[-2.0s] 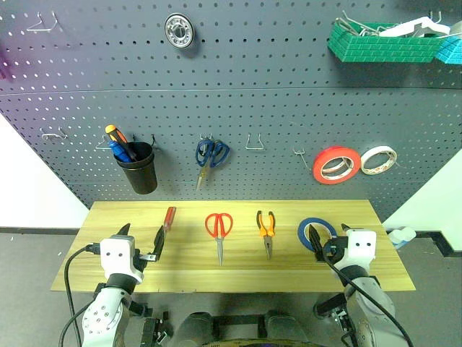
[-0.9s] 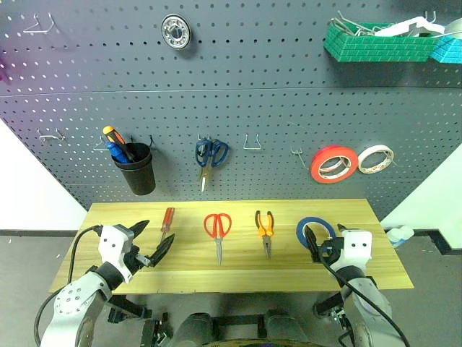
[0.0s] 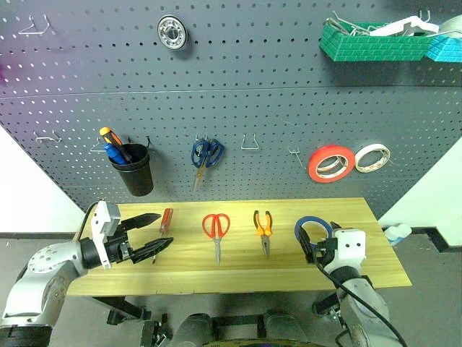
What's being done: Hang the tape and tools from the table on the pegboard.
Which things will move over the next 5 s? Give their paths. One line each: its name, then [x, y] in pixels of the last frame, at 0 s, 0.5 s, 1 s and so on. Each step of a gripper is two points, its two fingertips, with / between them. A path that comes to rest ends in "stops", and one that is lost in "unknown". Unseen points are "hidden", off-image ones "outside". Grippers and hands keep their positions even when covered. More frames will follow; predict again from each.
blue tape roll: [314, 233] [310, 232] [310, 232] [311, 229] [316, 223] [318, 220] [316, 220] [315, 220] [314, 214] [317, 201] [320, 189]
orange and black pliers: [263, 231] [261, 231] [261, 231] [261, 228] [264, 221] [266, 218] [265, 218] [266, 218] [266, 220] [265, 224] [263, 228]
red-handled scissors: [217, 233] [214, 234] [214, 234] [213, 232] [215, 223] [216, 220] [215, 219] [216, 220] [216, 222] [216, 226] [216, 230]
left gripper: [161, 215]/[173, 239] [171, 213]/[183, 237] [171, 216]/[184, 241] [171, 215]/[186, 239] [170, 213]/[186, 237] [167, 211]/[184, 236] [165, 215]/[182, 240] [163, 211]/[180, 236] [163, 205]/[180, 228] [165, 200]/[182, 222] [167, 194]/[183, 216]
right gripper: [300, 226]/[332, 222] [294, 214]/[323, 208] [292, 231]/[318, 220] [290, 234]/[315, 223] [293, 239]/[315, 227] [296, 236]/[315, 222] [303, 232]/[311, 224] [302, 230]/[309, 225] [299, 223]/[307, 219] [301, 210]/[310, 207] [302, 197]/[313, 195]

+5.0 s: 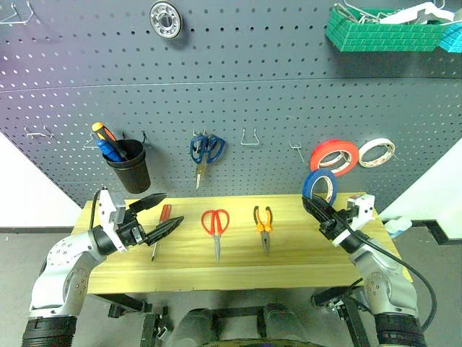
blue tape roll: [320, 189] [320, 176] [304, 166] [301, 162] [292, 162] [290, 164] [292, 163] [299, 160] [304, 157] stops
left gripper: [167, 194]/[183, 216] [168, 189]/[184, 213] [170, 189]/[186, 212] [169, 197]/[186, 220] [166, 201]/[183, 224] [160, 204]/[177, 225] [151, 211]/[170, 230] [145, 217]/[165, 237] [142, 218]/[163, 239] stops
right gripper: [302, 197]/[313, 195] [302, 187]/[313, 184] [286, 178]/[297, 174] [282, 172]/[293, 168] [272, 175]/[292, 166] [266, 185]/[289, 174] [261, 207]/[283, 197] [254, 220]/[273, 210] [250, 216]/[270, 208] [250, 215]/[269, 209] [255, 215]/[270, 212]

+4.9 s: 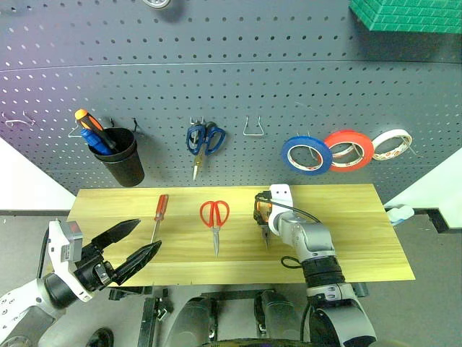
blue tape roll: [307, 155] [308, 154] [310, 154] [312, 155] [310, 156] [307, 160] [302, 163] [303, 163] [297, 160] stops
orange and black pliers: [264, 220] [264, 220] [266, 219] [265, 217] [259, 208] [257, 196] [253, 182] [248, 133] [252, 118] [248, 106] [241, 93]
left gripper: [140, 220]/[162, 241] [139, 222]/[160, 244] [139, 223]/[161, 245] [139, 221]/[161, 243] [140, 214]/[161, 235] [140, 206]/[161, 227] [141, 196]/[161, 215] [142, 187]/[162, 205] [145, 184]/[165, 202] [145, 188]/[166, 206] [144, 193]/[165, 212]
right gripper: [256, 215]/[270, 211] [252, 215]/[270, 213] [258, 217]/[271, 215] [259, 217]/[271, 215] [252, 212]/[266, 207] [250, 202]/[264, 195] [245, 189]/[261, 180] [238, 141]/[257, 135] [241, 124]/[260, 120] [235, 112]/[256, 108] [227, 99]/[249, 95]

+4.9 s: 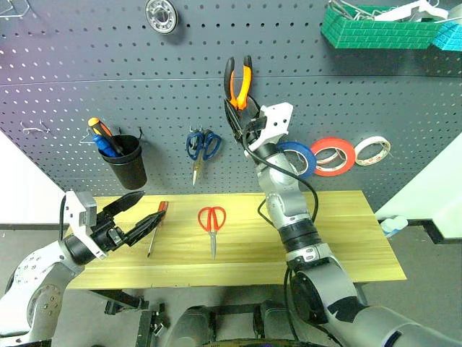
orange and black pliers: [239, 94] [248, 91] [248, 102] [245, 116] [245, 126] [246, 128] [247, 129] [248, 130] [249, 130] [248, 130] [242, 126]
left gripper: [144, 192]/[165, 211] [142, 198]/[163, 218] [142, 199]/[163, 218] [142, 200]/[163, 218] [142, 199]/[163, 218] [139, 199]/[161, 217] [132, 201]/[156, 218] [126, 204]/[150, 219] [138, 211]/[167, 222] [165, 220]/[199, 225] [187, 226]/[216, 230]
right gripper: [225, 100]/[247, 96] [234, 96]/[256, 93] [235, 108]/[256, 104] [234, 122]/[253, 117] [229, 128]/[255, 121] [229, 133]/[260, 124] [234, 147]/[265, 134] [240, 162]/[269, 145] [256, 188]/[278, 168] [279, 218]/[292, 194] [290, 241]/[307, 219]

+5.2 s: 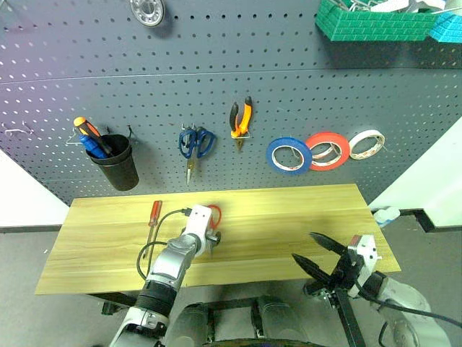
blue tape roll: [289, 155] [290, 151] [291, 151] [292, 150] [292, 150] [292, 149] [293, 149] [295, 149] [298, 150] [297, 150] [294, 153]
orange and black pliers: [240, 123] [239, 117] [240, 117] [240, 117] [241, 116] [241, 116] [240, 115] [243, 114] [246, 114] [246, 115] [244, 119]
red-handled scissors: [209, 226] [207, 222] [207, 222] [208, 222] [209, 222] [210, 218] [211, 214] [206, 210] [199, 207] [193, 195] [188, 175]
left gripper: [191, 230]/[219, 233] [190, 227]/[215, 230] [194, 228]/[213, 230] [199, 228]/[212, 229] [202, 228]/[210, 229] [201, 225]/[208, 227] [199, 222]/[206, 225] [195, 215]/[203, 220] [188, 210]/[196, 218] [182, 197]/[190, 205] [176, 178]/[186, 186]
right gripper: [292, 254]/[310, 233] [300, 247]/[318, 226] [295, 230]/[314, 210] [289, 213]/[310, 194] [285, 201]/[308, 181] [290, 208]/[312, 189] [295, 215]/[315, 196] [294, 226]/[310, 204] [303, 223]/[316, 201] [307, 231]/[315, 202] [310, 240]/[314, 206]

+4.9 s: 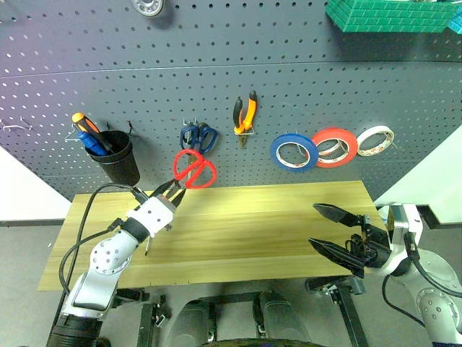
blue tape roll: [295, 153] [293, 155] [293, 155] [292, 155] [288, 154] [287, 155] [290, 155] [295, 152] [298, 148] [299, 144] [298, 142]
orange and black pliers: [244, 119] [243, 121] [243, 121] [243, 121] [238, 122] [237, 123] [241, 122] [245, 119] [247, 112] [247, 107] [244, 105]
red-handled scissors: [188, 178] [188, 166] [191, 163] [194, 161] [192, 160] [192, 160] [193, 158] [194, 154] [195, 149] [193, 145] [191, 144]
left gripper: [176, 180]/[186, 189] [177, 168]/[187, 176] [181, 164]/[194, 174] [186, 160]/[201, 171] [183, 174]/[206, 191] [169, 193]/[193, 209] [132, 207]/[166, 213] [124, 207]/[158, 210] [126, 206]/[159, 208] [134, 207]/[165, 208] [141, 207]/[158, 208]
right gripper: [308, 239]/[313, 205] [317, 244]/[318, 209] [312, 236]/[314, 201] [307, 229]/[310, 194] [306, 227]/[310, 190] [293, 236]/[297, 199] [290, 242]/[294, 207] [291, 243]/[298, 215] [299, 245]/[304, 214] [303, 251]/[309, 218] [303, 249]/[310, 217]

